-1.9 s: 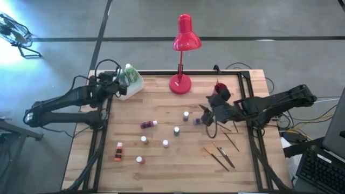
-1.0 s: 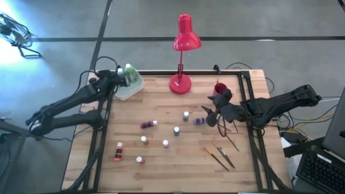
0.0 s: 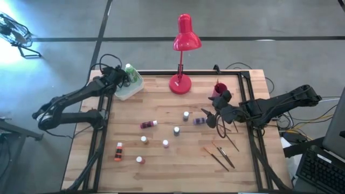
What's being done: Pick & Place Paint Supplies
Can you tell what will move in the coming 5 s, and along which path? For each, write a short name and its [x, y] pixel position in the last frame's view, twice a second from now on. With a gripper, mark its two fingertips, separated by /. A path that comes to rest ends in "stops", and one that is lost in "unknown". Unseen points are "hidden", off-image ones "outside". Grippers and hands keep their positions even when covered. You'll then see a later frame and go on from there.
robot's left gripper: [110, 75]/[114, 74] [108, 75]/[118, 74] [99, 68]/[109, 67] [114, 71]/[121, 72] [125, 71]/[125, 77] [117, 70]/[117, 78] [121, 73]/[120, 81] [124, 74]/[125, 84] [143, 80]/[146, 89] [146, 99]/[149, 110] [140, 111]/[143, 121]
robot's right gripper: [202, 109]/[208, 99] [201, 109]/[208, 98] [202, 109]/[208, 99] [201, 108]/[206, 99] [199, 105]/[204, 98] [210, 99]/[214, 93] stops

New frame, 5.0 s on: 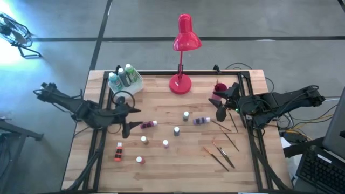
orange paint bottle: [119, 152] [119, 152] [119, 152] [119, 152] [119, 152] [119, 152] [119, 152] [118, 152] [123, 142] [127, 117] [131, 92]
robot's left gripper: [140, 111]/[143, 121] [136, 125]/[137, 133] [123, 132]/[127, 138] [117, 134]/[123, 137] [114, 141]/[121, 142] [115, 143]/[122, 144] [117, 145]/[124, 145] [118, 145]/[122, 146] [127, 138]/[130, 139] [125, 108]/[128, 110] [131, 81]/[135, 83]

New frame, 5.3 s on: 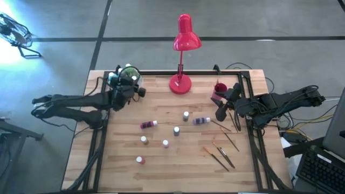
robot's left gripper: [132, 76]/[136, 78] [129, 70]/[133, 71] [133, 70]/[137, 71] [133, 72]/[137, 73] [134, 73]/[138, 73] [132, 72]/[139, 73] [131, 65]/[138, 66] [148, 81]/[151, 86] [151, 109]/[151, 115] [142, 124]/[142, 130] [136, 136]/[136, 142]

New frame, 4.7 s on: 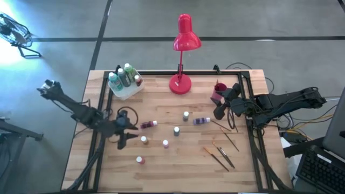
robot's left gripper: [138, 129]/[138, 136] [137, 137]/[137, 143] [137, 137]/[138, 144] [136, 136]/[136, 143] stops
robot's right gripper: [211, 98]/[215, 92] [210, 99]/[216, 92] [210, 99]/[216, 91] [223, 106]/[230, 102] [223, 107]/[231, 104] [222, 107]/[230, 104] [222, 109]/[229, 106] [223, 107]/[230, 105] [225, 108]/[229, 106] [227, 107]/[228, 107] [230, 105]/[230, 105]

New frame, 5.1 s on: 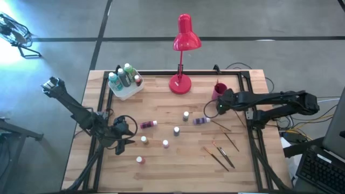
thin paintbrush: [239, 117] [231, 98] [225, 84] [223, 79] [222, 80] hidden hidden hidden hidden hidden hidden
robot's right gripper: [229, 102]/[229, 102] [231, 80]/[231, 80] [219, 73]/[219, 73] [220, 70]/[220, 70] [221, 72]/[221, 72] [214, 77]/[214, 77] [212, 79]/[212, 79] [209, 79]/[211, 77] [205, 75]/[211, 72] [205, 75]/[210, 70] [203, 85]/[206, 80]

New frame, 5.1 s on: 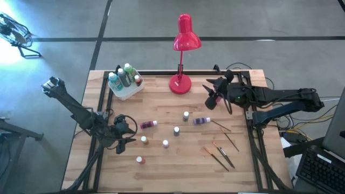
robot's right gripper: [203, 85]/[206, 81] [202, 91]/[204, 87] [207, 108]/[209, 103] [215, 115]/[219, 111] [214, 124]/[216, 120] [211, 128]/[212, 123] [209, 124]/[209, 117] [208, 124]/[208, 118] [201, 126]/[201, 118] [200, 124]/[199, 119] [198, 123]/[198, 120]

